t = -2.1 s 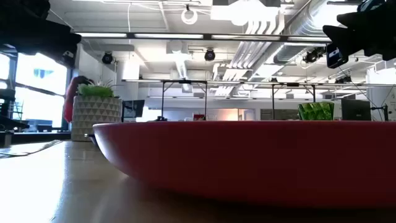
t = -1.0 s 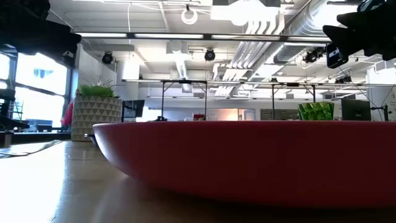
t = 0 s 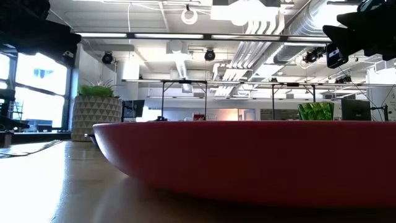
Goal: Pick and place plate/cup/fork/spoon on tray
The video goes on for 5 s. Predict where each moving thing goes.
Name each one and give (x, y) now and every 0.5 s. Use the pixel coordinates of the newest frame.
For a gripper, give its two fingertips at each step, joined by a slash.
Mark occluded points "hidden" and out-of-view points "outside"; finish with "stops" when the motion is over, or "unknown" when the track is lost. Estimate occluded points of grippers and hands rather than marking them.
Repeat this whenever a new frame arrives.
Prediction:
robot's left gripper: (81, 40)/(72, 34) (81, 40)/(72, 34) (81, 40)/(72, 34) (83, 39)/(75, 31) (94, 23)/(89, 14) (95, 7)/outside outside (96, 15)/(97, 8) (52, 40)/(55, 35) (32, 53)/(36, 50) (15, 50)/(21, 44)
robot's right gripper: (336, 20)/(324, 29) (336, 20)/(324, 29) (336, 20)/(324, 29) (336, 20)/(324, 29) (335, 21)/(323, 30) (335, 20)/(323, 30) (329, 24)/(319, 33) stops

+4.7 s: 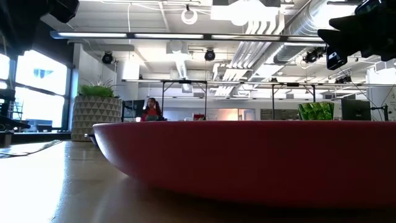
fork with wooden handle: (5, 154) (5, 154) (5, 154) (5, 154) (5, 154) (5, 154) (8, 148) (35, 124) (88, 103) (131, 95) (136, 103)
robot's left gripper: (21, 55)/(26, 51) (2, 50)/(11, 44) outside outside outside outside outside (5, 133)/(11, 132) (103, 102)/(107, 101) (137, 96)/(140, 95) (138, 104)/(141, 104)

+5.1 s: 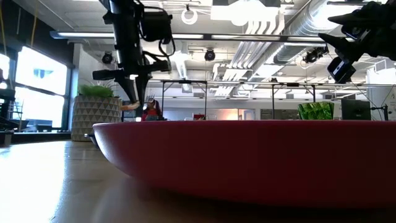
fork with wooden handle: (137, 105) (138, 118) hidden hidden hidden hidden hidden hidden hidden hidden hidden
robot's left gripper: (137, 107)/(140, 106) (133, 121)/(136, 121) (128, 136)/(131, 136) (126, 136)/(130, 136) (127, 140)/(131, 140) (126, 140)/(132, 140) (125, 140)/(132, 140) (130, 130)/(137, 130) (145, 99)/(151, 97) (165, 58)/(169, 53) (166, 51)/(169, 45)
robot's right gripper: (327, 22)/(319, 36) (327, 22)/(319, 36) (327, 22)/(319, 36) (327, 25)/(319, 39) (327, 25)/(319, 39) (327, 26)/(319, 40) (327, 27)/(319, 41) (327, 28)/(319, 42) (323, 20)/(316, 34) outside outside

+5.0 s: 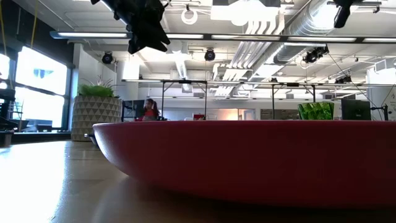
green textured cup: (316, 122) (316, 122) (316, 122) (316, 122) (316, 122) (316, 122) (315, 122) (313, 121) (312, 120) (287, 97) (258, 78)
robot's left gripper: (166, 51)/(169, 45) (167, 42)/(168, 35) (170, 39)/(171, 32) (180, 30)/(180, 22) stops
robot's right gripper: outside (301, 19)/(306, 28) (324, 47)/(333, 52) (326, 66)/(335, 69) (321, 90)/(329, 91) (322, 106)/(330, 106) (323, 111)/(331, 111) (325, 111)/(328, 111) (324, 109)/(325, 109) (298, 85)/(298, 85) (270, 62)/(270, 62)

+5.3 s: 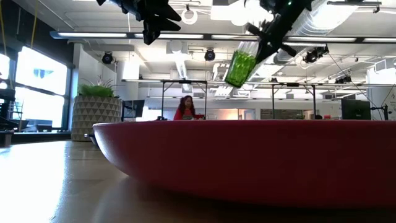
green textured cup: (241, 69) (239, 98) (241, 100) (242, 102) (243, 110) (243, 119) stops
robot's left gripper: (180, 30)/(180, 23) (180, 30)/(180, 23) (180, 30)/(180, 23) (180, 30)/(180, 23) (180, 30)/(181, 23) (180, 30)/(181, 23) (180, 30)/(180, 23) (180, 30)/(180, 23) (180, 30)/(180, 23) (179, 34)/(180, 28) (176, 38)/(177, 32)
robot's right gripper: (255, 64)/(255, 64) (252, 90)/(252, 90) (254, 88)/(254, 88) (256, 91)/(256, 91) (254, 104)/(254, 104) (253, 108)/(253, 108) (253, 110)/(253, 110) (250, 109)/(254, 110) (250, 99)/(254, 101) (249, 75)/(254, 76) (242, 52)/(247, 55)

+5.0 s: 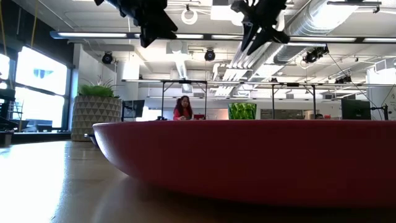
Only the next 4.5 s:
red plate: (267, 161) (267, 161) (267, 161) (267, 161) (267, 161) (266, 161) (257, 160) (246, 144) (246, 56) (207, 82)
robot's left gripper: (176, 38)/(177, 32) (163, 38)/(162, 30) (153, 40)/(156, 31) (153, 83)/(159, 75) (157, 126)/(164, 121) (157, 141)/(163, 137) (158, 144)/(160, 143) (163, 136)/(163, 136) (166, 94)/(166, 94) (148, 86)/(148, 86)
robot's right gripper: (242, 52)/(247, 55) (246, 33)/(251, 36) (250, 25)/(254, 29) (249, 23)/(253, 28) (249, 24)/(253, 28) (250, 24)/(253, 28) (250, 24)/(254, 29) stops

